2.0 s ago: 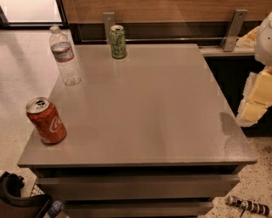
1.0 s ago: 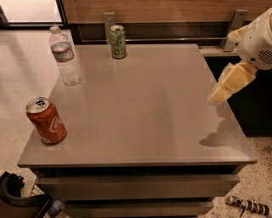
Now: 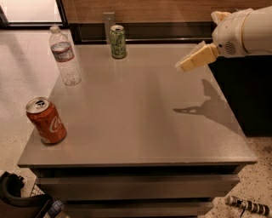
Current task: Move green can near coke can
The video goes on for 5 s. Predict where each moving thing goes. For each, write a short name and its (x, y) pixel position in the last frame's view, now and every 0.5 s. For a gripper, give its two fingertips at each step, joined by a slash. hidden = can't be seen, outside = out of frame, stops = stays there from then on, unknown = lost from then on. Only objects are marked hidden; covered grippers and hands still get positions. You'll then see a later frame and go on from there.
robot gripper: (177, 67)/(212, 14) (173, 64)/(208, 13) (164, 57)/(197, 11) (144, 48)/(174, 9) (131, 46)/(159, 12) (119, 47)/(147, 17) (107, 47)/(134, 22) (106, 47)/(133, 22) (106, 45)/(129, 24) (107, 41)/(123, 25) (108, 38)/(118, 27)

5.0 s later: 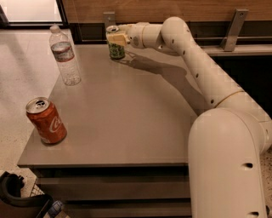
green soda can: (115, 43) (117, 41) (119, 40) (122, 39) (127, 39) (132, 38) (133, 42) (124, 63) (121, 70) (115, 79) (109, 87)
robot gripper: (108, 38)/(118, 27) (110, 36)/(120, 26) (112, 35)/(122, 24) (115, 33)/(125, 23) (119, 32)/(130, 21) (123, 31)/(135, 20) (123, 34)/(136, 22) (113, 57)/(128, 43) (110, 64)/(125, 50) (103, 73)/(119, 58) (97, 83)/(114, 67)

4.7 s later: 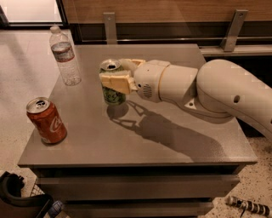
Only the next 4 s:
green soda can: (113, 82) (108, 90) (102, 96) (97, 101) (91, 106) (90, 109) (90, 111) (89, 112) (87, 113)
robot gripper: (100, 77)/(117, 62) (95, 85)/(113, 70) (89, 92)/(108, 75) (83, 97)/(102, 80) (76, 103)/(96, 85) (76, 105)/(95, 87) (75, 107)/(95, 89) (74, 109)/(94, 90) (71, 111)/(92, 92)

